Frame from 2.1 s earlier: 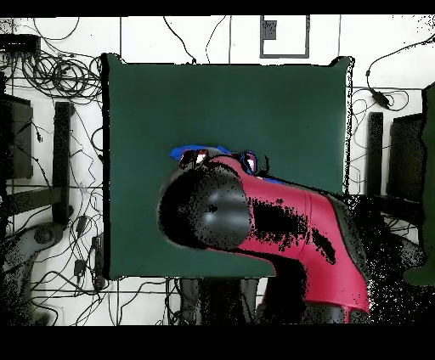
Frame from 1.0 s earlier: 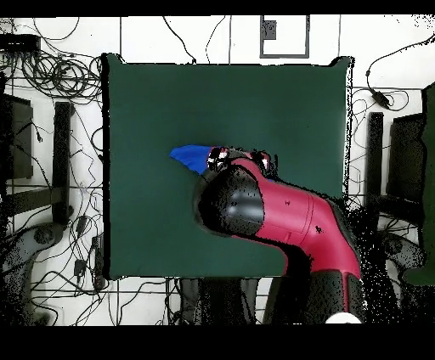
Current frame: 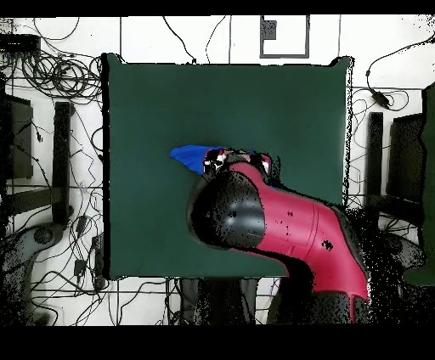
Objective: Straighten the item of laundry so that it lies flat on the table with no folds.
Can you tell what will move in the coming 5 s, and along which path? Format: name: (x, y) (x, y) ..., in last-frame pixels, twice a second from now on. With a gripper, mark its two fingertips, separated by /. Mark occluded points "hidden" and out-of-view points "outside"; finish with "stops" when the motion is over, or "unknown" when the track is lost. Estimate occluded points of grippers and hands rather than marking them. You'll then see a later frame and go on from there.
gripper: (236, 149)/(254, 153) (242, 140)/(260, 143) (242, 142)/(258, 146) (234, 150)/(250, 153) (220, 154)/(235, 156) (201, 158)/(215, 158) (205, 156)/(219, 157) (209, 149)/(222, 151) (210, 147)/(223, 148) (210, 146)/(223, 147) (219, 142)/(221, 143)

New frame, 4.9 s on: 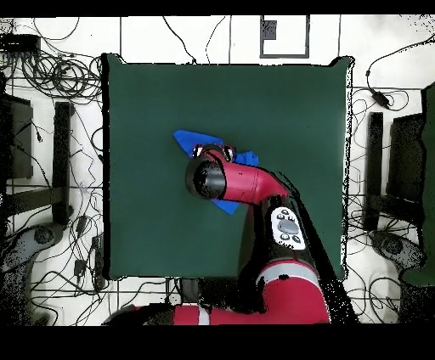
blue cloth: (220, 168) (220, 164) (220, 163) (218, 161) (207, 154) (205, 151) (207, 151) (209, 156) (236, 160) (272, 163) (276, 161)
gripper: (216, 143)/(223, 144) (221, 138)/(221, 138) (221, 137)/(221, 137) (216, 137)/(216, 137) (204, 143)/(204, 143) (207, 143)/(207, 143) (211, 145)/(211, 145) (212, 149)/(212, 149) (237, 161)/(237, 161) (286, 164)/(286, 164) (297, 165)/(297, 165)

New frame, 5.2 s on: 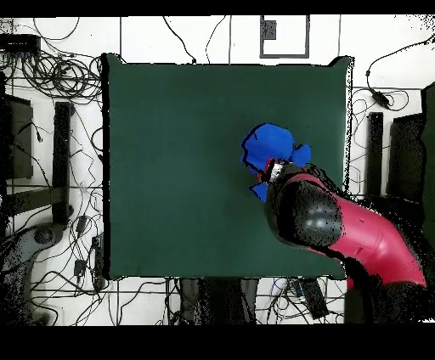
blue cloth: (275, 160) (257, 159) (249, 158) (240, 155) stops
gripper: (279, 160)/(279, 160) (262, 159)/(262, 159) (254, 159)/(254, 159) (239, 156)/(254, 158) (239, 154)/(255, 156) (234, 154)/(249, 155) (242, 154)/(257, 156) (240, 150)/(254, 152) (235, 142)/(249, 143) (242, 131)/(255, 134) (262, 125)/(275, 128)

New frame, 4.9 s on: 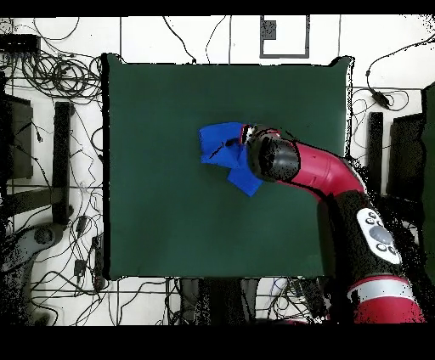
gripper: (252, 127)/(265, 130) (272, 123)/(285, 127) (267, 125)/(279, 128) (258, 123)/(271, 126) (257, 123)/(270, 126) (252, 129)/(265, 132) (249, 129)/(257, 131) (253, 129)/(254, 129) (253, 128)/(254, 128) (248, 125)/(256, 126) (246, 124)/(258, 126)

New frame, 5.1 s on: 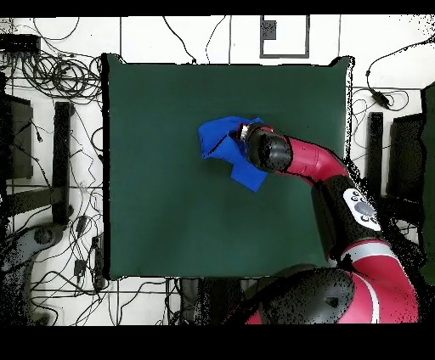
gripper: (246, 124)/(258, 126) (246, 123)/(258, 125) (250, 112)/(263, 114) (258, 99)/(269, 100) (265, 99)/(265, 99) (266, 99)/(266, 99) (266, 100)/(266, 100) (260, 99)/(274, 101) (260, 99)/(274, 101) (259, 101)/(274, 102) (256, 107)/(271, 108)

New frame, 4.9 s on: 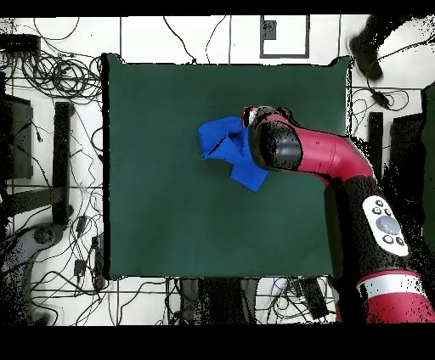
gripper: (257, 106)/(271, 107) (256, 108)/(270, 109) (255, 109)/(270, 110) (253, 112)/(267, 113) (247, 120)/(261, 120) (244, 123)/(257, 124) (248, 128)/(248, 128) (248, 128)/(248, 128) (247, 128)/(247, 128) (241, 127)/(254, 128) (241, 127)/(254, 128)

